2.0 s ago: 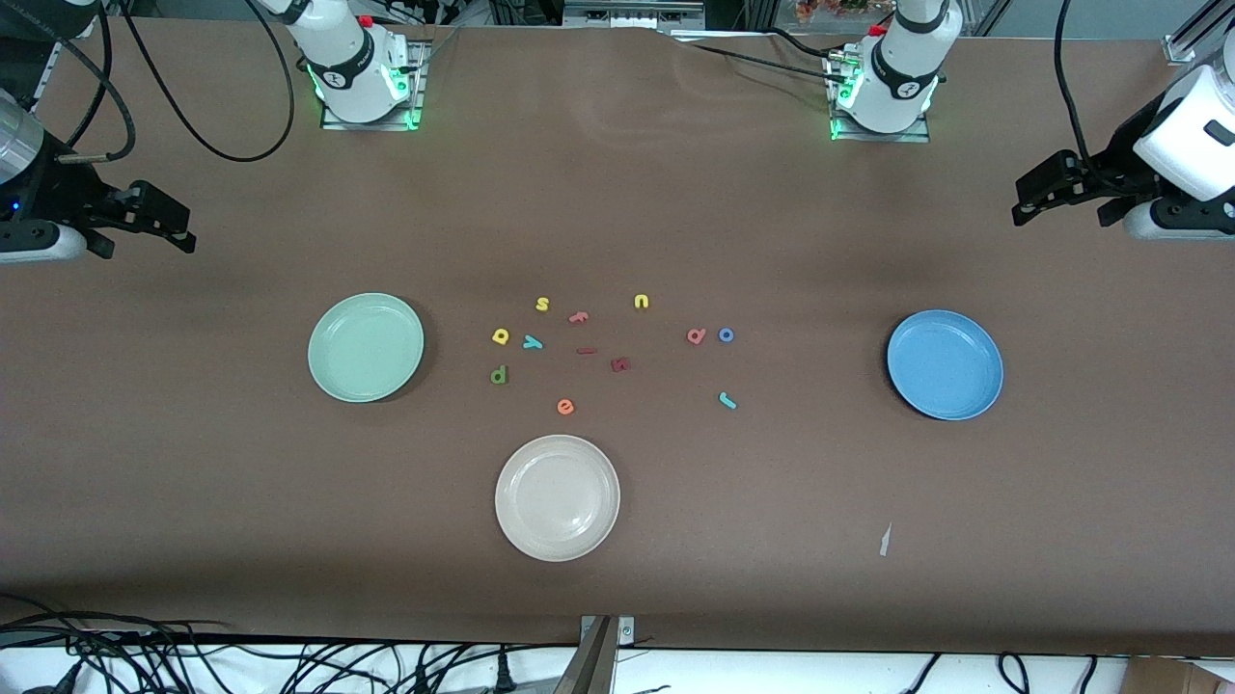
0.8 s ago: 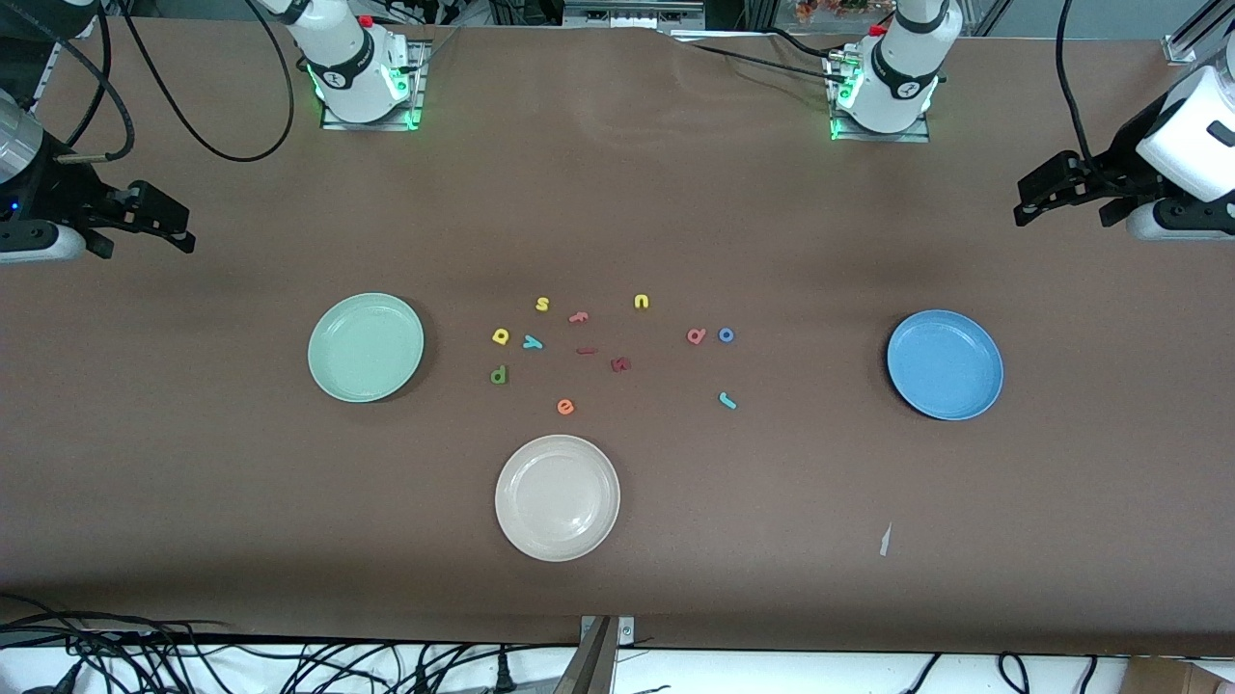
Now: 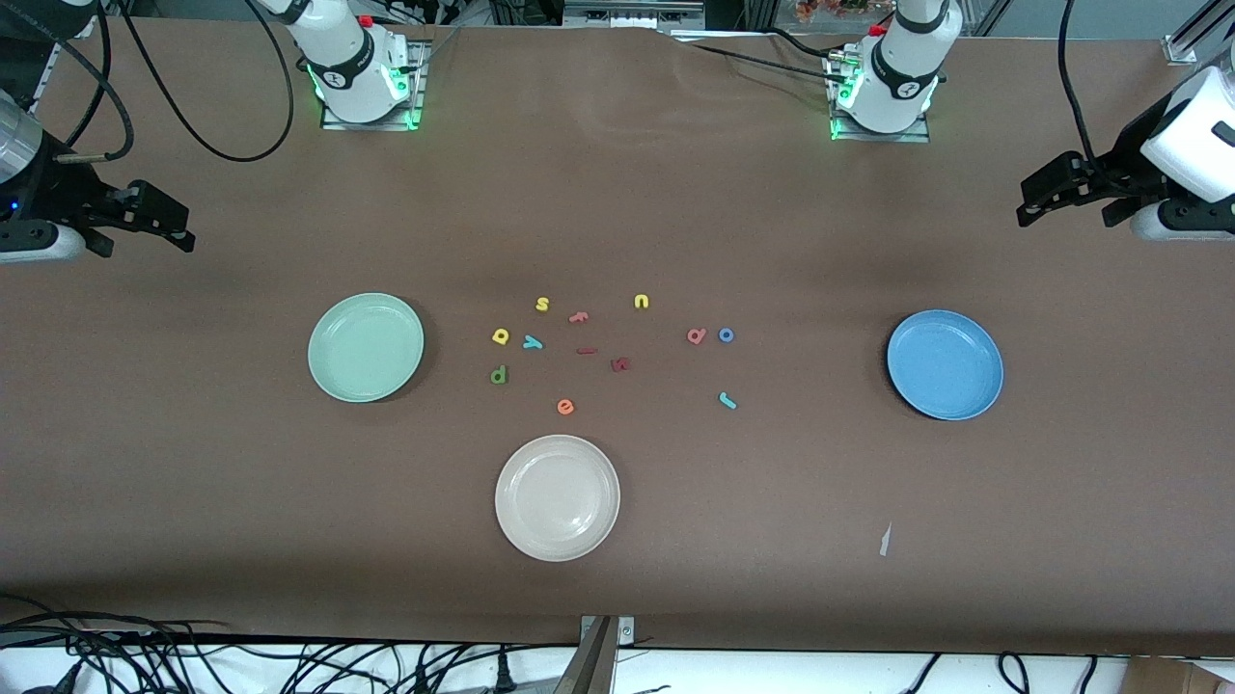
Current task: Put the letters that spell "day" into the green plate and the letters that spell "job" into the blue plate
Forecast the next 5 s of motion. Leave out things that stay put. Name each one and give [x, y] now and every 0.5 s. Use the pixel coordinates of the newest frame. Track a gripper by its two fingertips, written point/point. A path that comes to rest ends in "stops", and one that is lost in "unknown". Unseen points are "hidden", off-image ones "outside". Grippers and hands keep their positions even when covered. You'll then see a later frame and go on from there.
robot's right gripper: [114, 250]/[188, 245] [114, 249]/[189, 245] [114, 249]/[188, 245] [114, 250]/[188, 246] [108, 251]/[182, 247] [108, 251]/[182, 247] [108, 251]/[182, 247] [110, 251]/[185, 247] [111, 251]/[185, 247] [111, 251]/[185, 247] [139, 247]/[211, 241]

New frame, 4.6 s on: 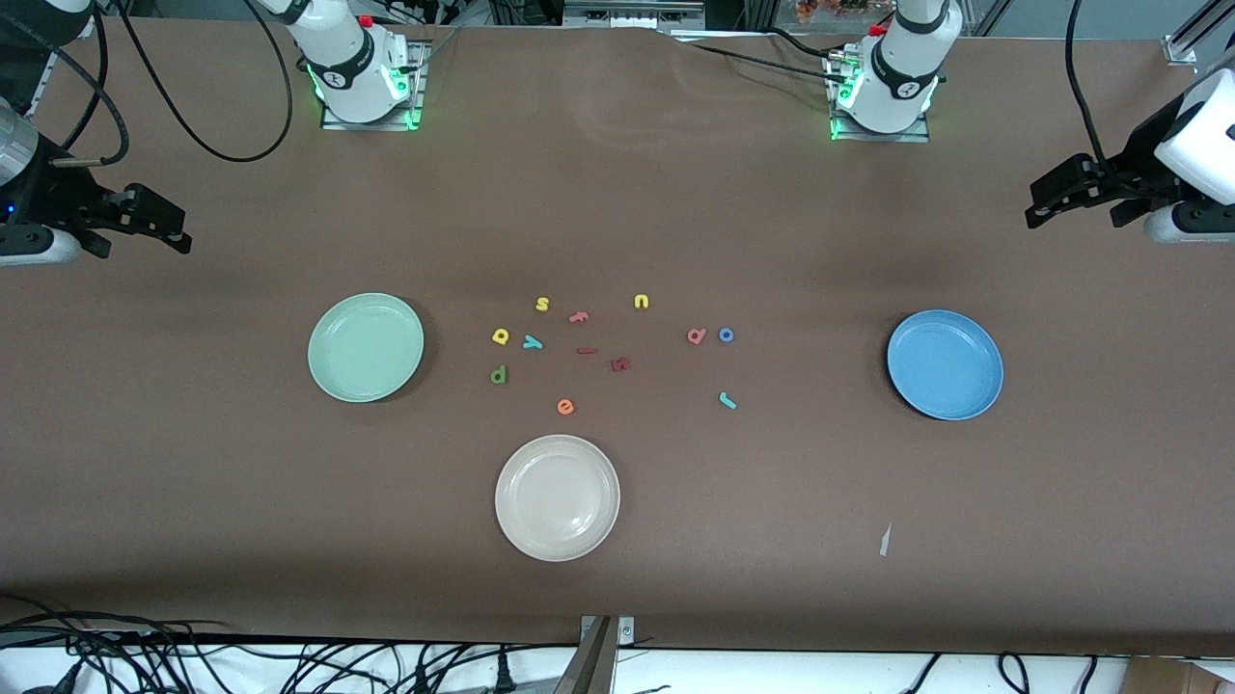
robot's left gripper: [1031, 219]/[1109, 218] [1030, 219]/[1108, 219] [1019, 218]/[1097, 219] [954, 234]/[1026, 239] [925, 235]/[995, 243] [812, 274]/[876, 291] [723, 318]/[778, 336] [684, 328]/[732, 348] [677, 319]/[722, 339] stops
robot's right gripper: [111, 251]/[185, 247] [159, 248]/[229, 241] [264, 286]/[328, 279] [378, 317]/[436, 320] [434, 356]/[484, 365] [445, 371]/[488, 380] [463, 369]/[503, 376] [477, 375]/[510, 380] [489, 379]/[503, 380] [417, 369]/[433, 369] [331, 337]/[347, 337]

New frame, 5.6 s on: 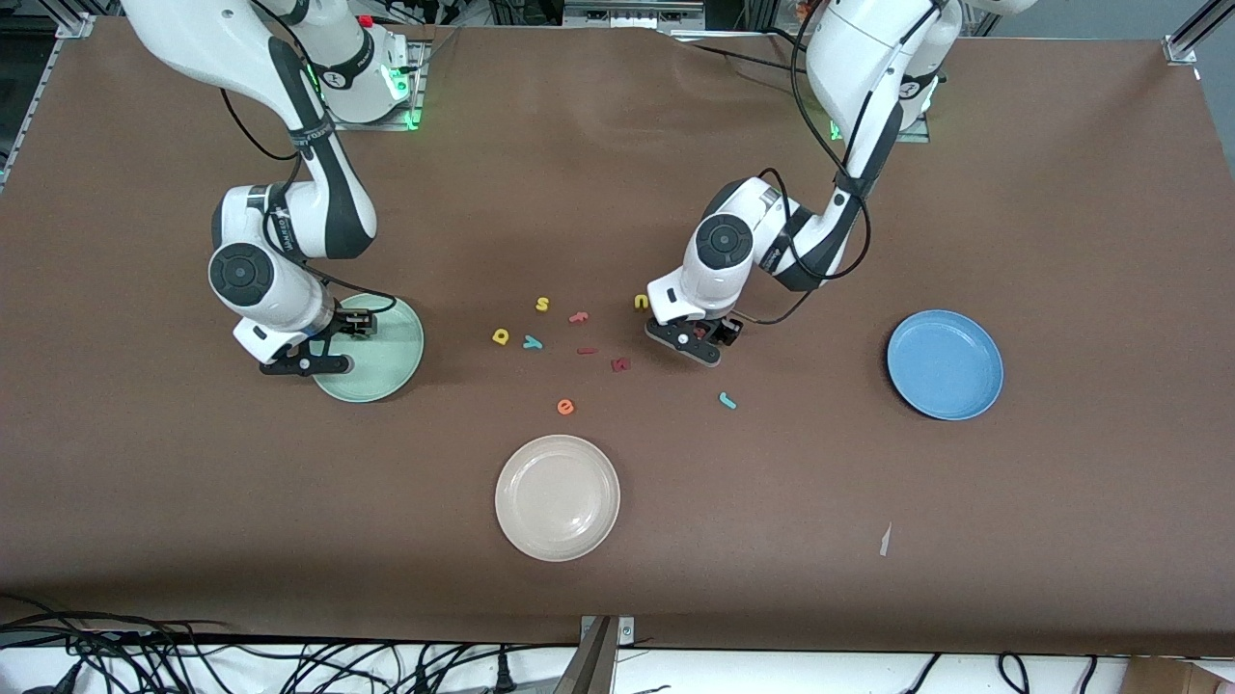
yellow letter a: [500, 335] [500, 335] [500, 335] [500, 335] [484, 339] hidden hidden hidden hidden [390, 334] [390, 334]
robot's left gripper: [676, 321]/[710, 338] [682, 326]/[703, 337] [688, 331]/[701, 337] [721, 339]/[735, 345] [781, 355]/[796, 361] [892, 357]/[907, 363] [907, 343]/[922, 349] [910, 346]/[934, 357] [827, 338]/[858, 354] [729, 321]/[762, 335] [700, 323]/[731, 333]
robot's right gripper: [324, 334]/[363, 333] [411, 312]/[458, 330] [461, 323]/[497, 347] [490, 329]/[512, 345] [493, 335]/[505, 343] [415, 345]/[429, 351] [379, 340]/[416, 354] [466, 321]/[505, 351] [510, 329]/[539, 362] [517, 333]/[538, 357] [525, 335]/[539, 351]

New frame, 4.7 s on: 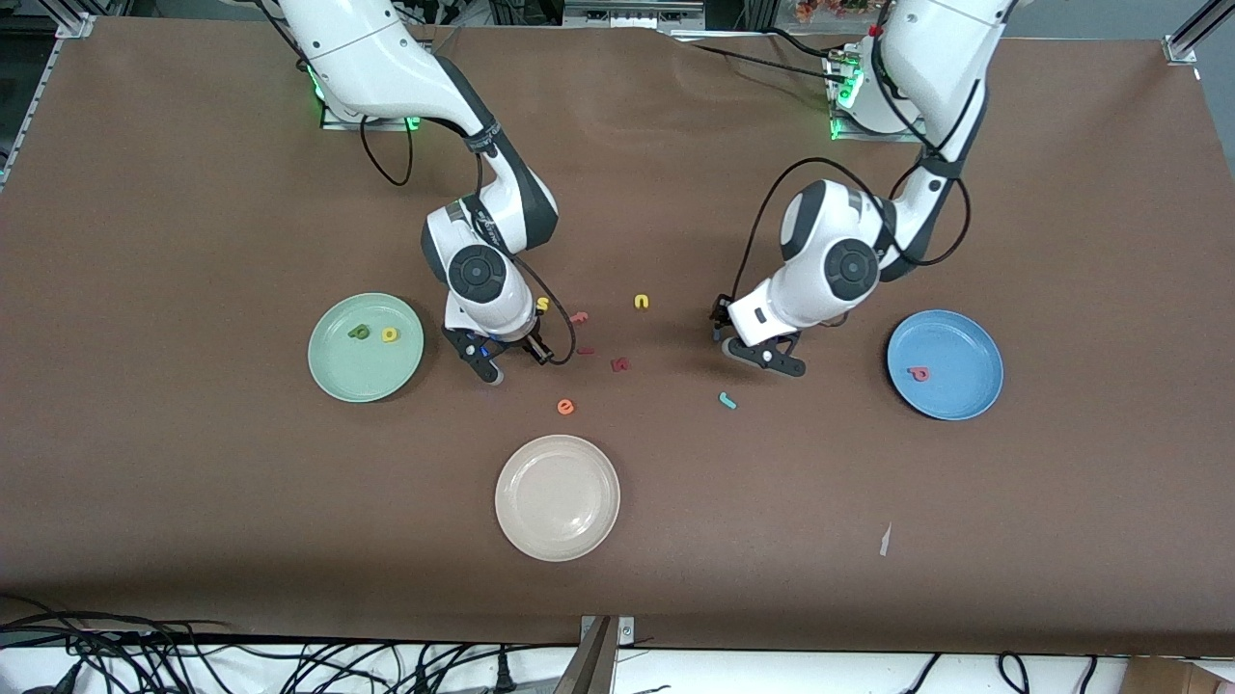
blue letter o: [716, 334] hidden hidden hidden hidden hidden [903, 359] stops
robot's left gripper: [716, 323]/[749, 335] [702, 326]/[731, 335] [711, 332]/[720, 335] [751, 346]/[756, 347] [871, 360]/[876, 361] [928, 354]/[934, 356] [912, 348]/[941, 361] [809, 351]/[837, 363] [721, 365]/[750, 372] [703, 390]/[732, 397] [702, 387]/[731, 396]
robot's right gripper: [521, 335]/[538, 354] [526, 337]/[538, 350] [523, 338]/[536, 351] [481, 340]/[496, 352] [394, 348]/[413, 358] [357, 345]/[400, 366] [330, 328]/[386, 344] [226, 265]/[296, 274] [195, 291]/[266, 298] [126, 283]/[198, 283] [132, 236]/[204, 235]

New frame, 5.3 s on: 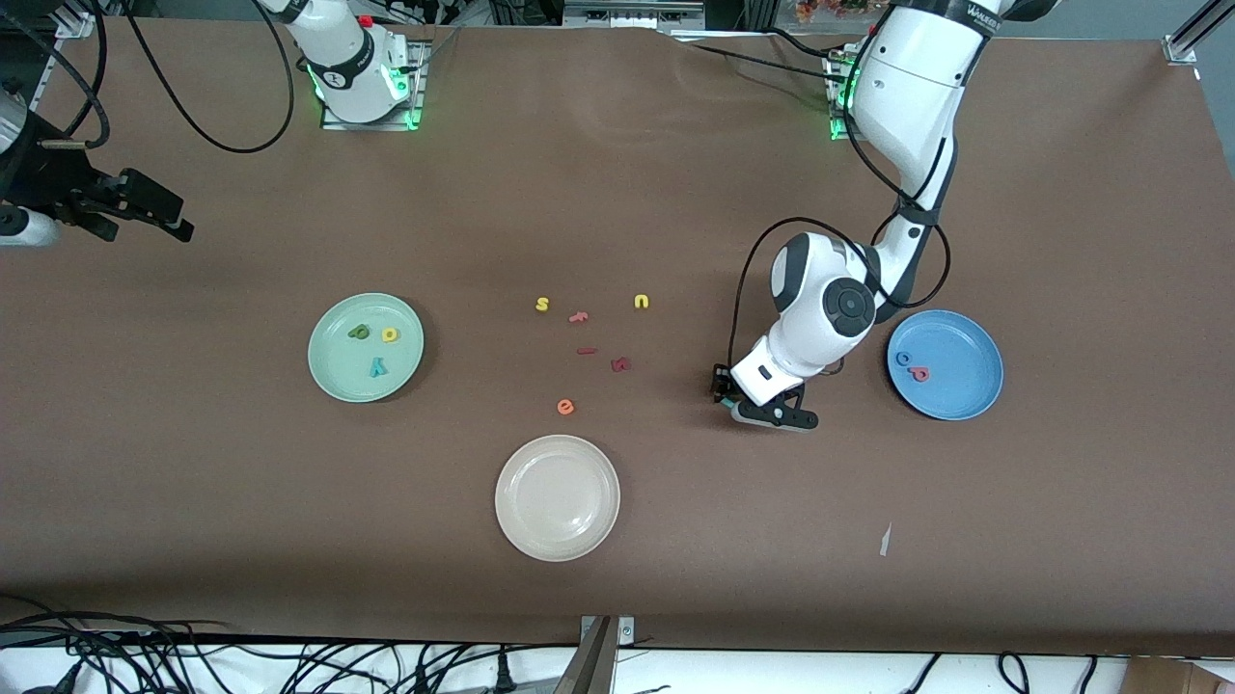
robot's left gripper: [715, 396]/[744, 401] [714, 396]/[743, 398] [711, 393]/[738, 395] [706, 389]/[728, 392] [710, 404]/[734, 406] [710, 405]/[734, 407] [715, 405]/[732, 407] [717, 405]/[725, 406] [734, 394]/[742, 395] [842, 385]/[851, 386] [937, 357]/[945, 360]

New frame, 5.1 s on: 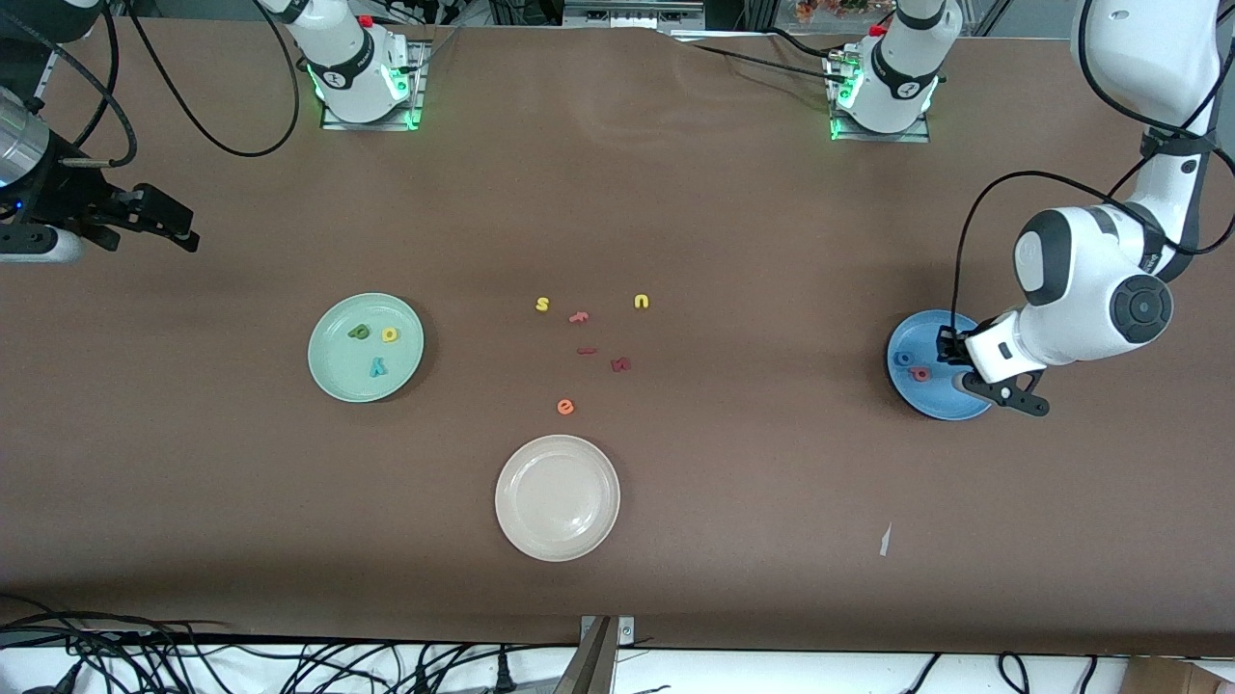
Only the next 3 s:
robot's left gripper: [942, 355]/[950, 358] [964, 349]/[984, 356] [960, 322]/[1013, 342] [986, 289]/[1048, 313] [1068, 176]/[1150, 209] [1039, 180]/[1120, 190] [1023, 189]/[1103, 198]

